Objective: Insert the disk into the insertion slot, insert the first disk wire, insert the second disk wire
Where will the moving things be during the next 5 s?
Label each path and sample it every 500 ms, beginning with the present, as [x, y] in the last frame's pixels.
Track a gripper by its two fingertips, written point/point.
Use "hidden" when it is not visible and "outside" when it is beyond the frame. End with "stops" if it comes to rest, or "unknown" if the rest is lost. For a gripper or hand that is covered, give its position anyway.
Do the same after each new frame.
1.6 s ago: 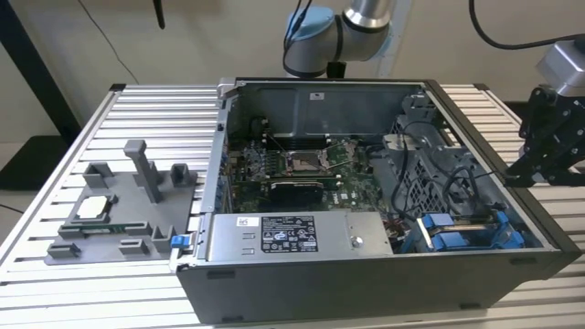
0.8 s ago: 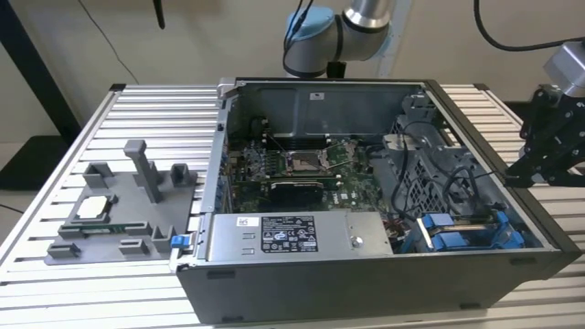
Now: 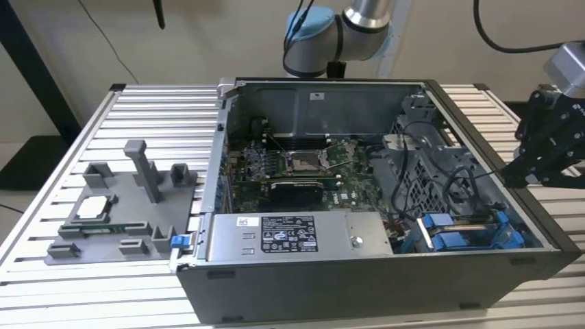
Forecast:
black disk cable: [459, 175] [457, 174] [454, 173] [452, 172] [450, 171] [444, 168] [439, 165] stops
gripper: [504, 146]/[535, 203] [507, 180]/[507, 180] [507, 180]/[507, 180] [500, 178]/[500, 178] [492, 175]/[492, 175] [481, 174]/[481, 174] [465, 175]/[465, 175] [457, 178]/[457, 178] [457, 186]/[457, 186] [457, 191]/[457, 191] [456, 194]/[456, 194]

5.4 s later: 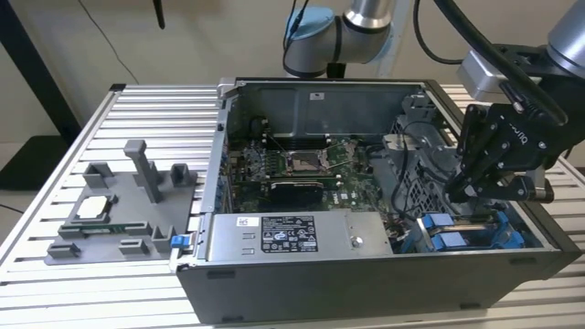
gripper: [456, 194]/[456, 194] [456, 196]/[456, 196] [458, 199]/[458, 199] [460, 201]/[460, 201] [464, 203]/[464, 203] [467, 208]/[467, 208] stops

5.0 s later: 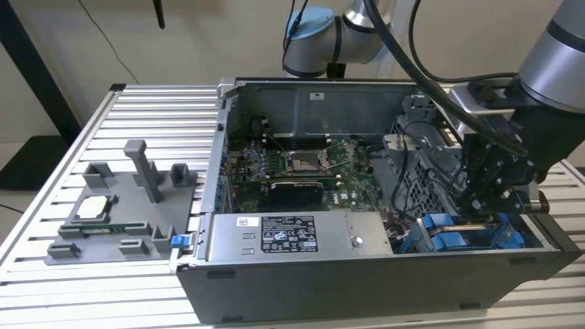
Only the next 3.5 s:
gripper: [467, 207]/[467, 207] [466, 208]/[466, 208] [466, 210]/[466, 210] [456, 179]/[486, 234] [462, 171]/[493, 226] [467, 163]/[500, 218] [471, 155]/[506, 211] [472, 155]/[507, 210]

